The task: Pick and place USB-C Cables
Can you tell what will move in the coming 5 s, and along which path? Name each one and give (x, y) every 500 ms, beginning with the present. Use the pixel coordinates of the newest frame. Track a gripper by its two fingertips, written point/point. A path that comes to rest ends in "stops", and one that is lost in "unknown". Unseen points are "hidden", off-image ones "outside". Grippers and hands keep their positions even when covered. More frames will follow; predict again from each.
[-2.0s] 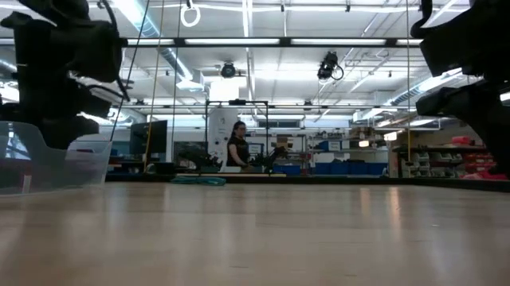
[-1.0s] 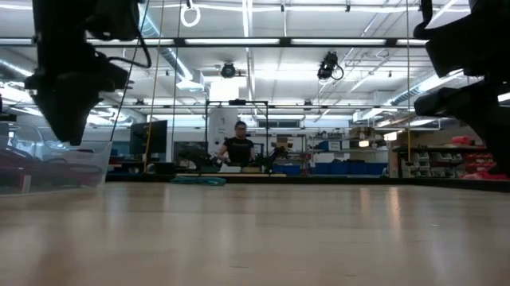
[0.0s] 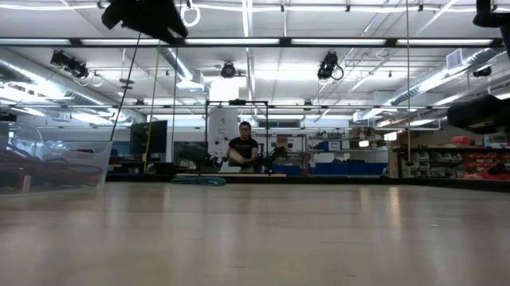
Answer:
white coiled cable: hidden (363, 79) (235, 57) hidden (197, 5) (199, 7) (200, 7) (175, 11) (108, 56) (48, 116) (33, 182)
robot's left gripper: (177, 44)/(188, 36) (179, 18)/(188, 9) outside (167, 7)/(170, 3) outside outside outside outside (102, 69)/(105, 68) (57, 97)/(60, 98) (55, 111)/(62, 116)
robot's right gripper: outside outside/(501, 164) (271, 89)/(270, 88) (210, 14)/(209, 14) (205, 15)/(205, 15) (204, 11)/(204, 11) (206, 18)/(206, 18) (219, 46)/(217, 46) (284, 137)/(277, 136) (299, 157)/(290, 158) (291, 150)/(282, 151)

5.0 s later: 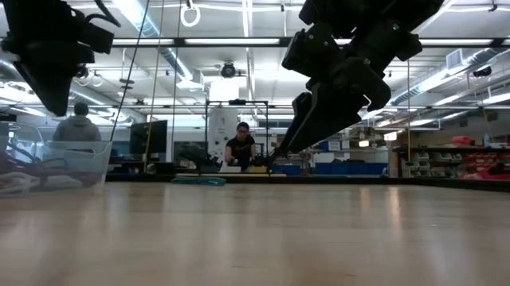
robot's left gripper: (55, 111)/(62, 116) (122, 90)/(133, 91) (168, 56)/(179, 53) (172, 30)/(179, 27) (167, 12)/(173, 5) (161, 0)/outside (165, 15)/(170, 9) (178, 55)/(184, 57) (205, 100)/(207, 101) (189, 131)/(189, 134) (204, 148)/(201, 150)
robot's right gripper: (291, 150)/(282, 151) (262, 129)/(260, 131) (244, 116)/(250, 122) (218, 112)/(226, 115) (194, 154)/(204, 154) (199, 158)/(208, 153) (208, 159)/(215, 153) (229, 155)/(233, 151) (281, 118)/(274, 128) (300, 61)/(281, 83) (318, 11)/(289, 39)

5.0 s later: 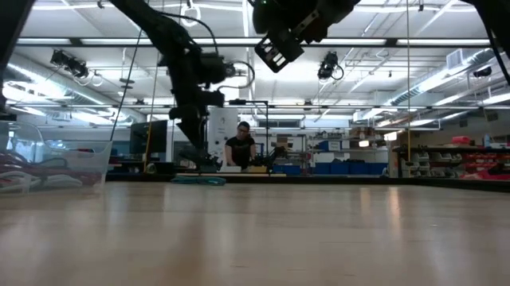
teal coiled cable: (198, 180) (198, 180) (195, 176) (190, 169) (183, 155) (170, 114) (156, 72) (120, 52) (55, 82) (39, 110) (42, 146)
robot's left gripper: (204, 148)/(201, 150) (202, 164)/(197, 168) (206, 169)/(200, 174) (201, 184)/(196, 187) (186, 154)/(186, 154) (177, 100)/(177, 100) (175, 68)/(175, 68) (133, 53)/(135, 53) (80, 81)/(81, 82) (53, 110)/(56, 111) (41, 113)/(53, 119)
robot's right gripper: (318, 11)/(289, 39) (347, 8)/(309, 38) (332, 29)/(294, 59) (330, 27)/(292, 57) (332, 28)/(294, 60) (350, 75)/(317, 102) (324, 108)/(303, 127) (315, 119)/(299, 136) (330, 124)/(312, 143) stops

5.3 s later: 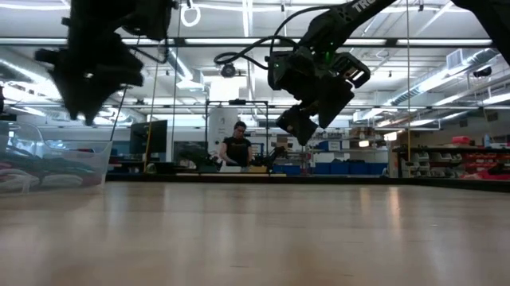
white coiled cable: (33, 182) (33, 182) (33, 182) (33, 182) (33, 182) (32, 182) (32, 182) (30, 182) (28, 183) (65, 180) (139, 180)
teal coiled cable: (44, 167) (44, 167) (44, 167) (44, 167) (43, 167) (43, 167) (42, 167) (41, 167) (40, 167) (88, 167) (163, 168)
clear plastic bin: (48, 161) (48, 161) (48, 161) (48, 161) (47, 161) (47, 161) (46, 161) (45, 161) (43, 161) (88, 161) (160, 162)
robot's left gripper: (71, 120)/(85, 125) (216, 77)/(222, 79) (262, 43)/(265, 37) (217, 93)/(220, 96) (119, 136)/(120, 141) (96, 150)/(97, 156) (84, 150)/(89, 155) (85, 151)/(97, 154) (88, 153)/(104, 155) (94, 192)/(103, 193) (190, 185)/(191, 185)
robot's right gripper: (322, 124)/(302, 141) (268, 135)/(265, 135) (296, 101)/(291, 104) (329, 89)/(321, 97) (294, 27)/(292, 47) (300, 26)/(298, 45) (306, 34)/(302, 50) (306, 48)/(301, 57) (308, 63)/(302, 68) (306, 65)/(301, 70) (330, 52)/(331, 58)

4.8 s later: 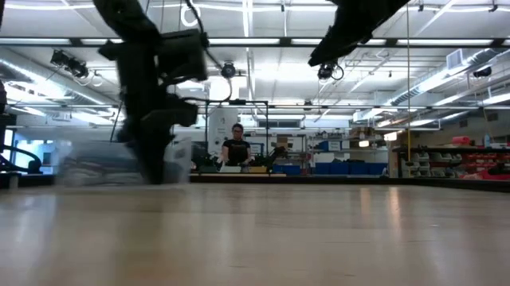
white coiled cable: (94, 177) (188, 182) (232, 183) (239, 183) (243, 183) stops
teal coiled cable: (124, 167) (213, 169) (262, 170) (270, 169) (274, 169) stops
clear plastic bin: (121, 161) (208, 163) (254, 164) (260, 164) (263, 163) (266, 165) stops
robot's left gripper: (154, 186)/(155, 186) (250, 191)/(250, 191) (275, 195)/(275, 195) (289, 188)/(289, 188) (292, 188)/(292, 188) (292, 188)/(293, 188) (299, 149)/(300, 149) (341, 43)/(343, 40) (237, 22)/(237, 19) (163, 33)/(161, 31) (158, 59)/(158, 59)
robot's right gripper: (310, 59)/(308, 65) (352, 32)/(353, 43) (367, 32)/(367, 44) (367, 32)/(367, 45) (368, 33)/(367, 45) (368, 33)/(367, 45) (362, 16)/(359, 30) outside outside/(387, 10) (396, 16)/(390, 29) (388, 55)/(387, 55)

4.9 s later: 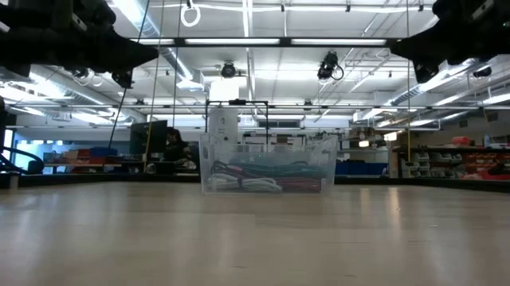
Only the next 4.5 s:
robot's left gripper: (159, 53)/(159, 53) (154, 63)/(154, 63) (155, 66)/(155, 66) (142, 65)/(142, 64) stops
robot's right gripper: (390, 49)/(390, 50) (388, 64)/(388, 64) (387, 73)/(386, 73) (398, 78)/(397, 79) stops

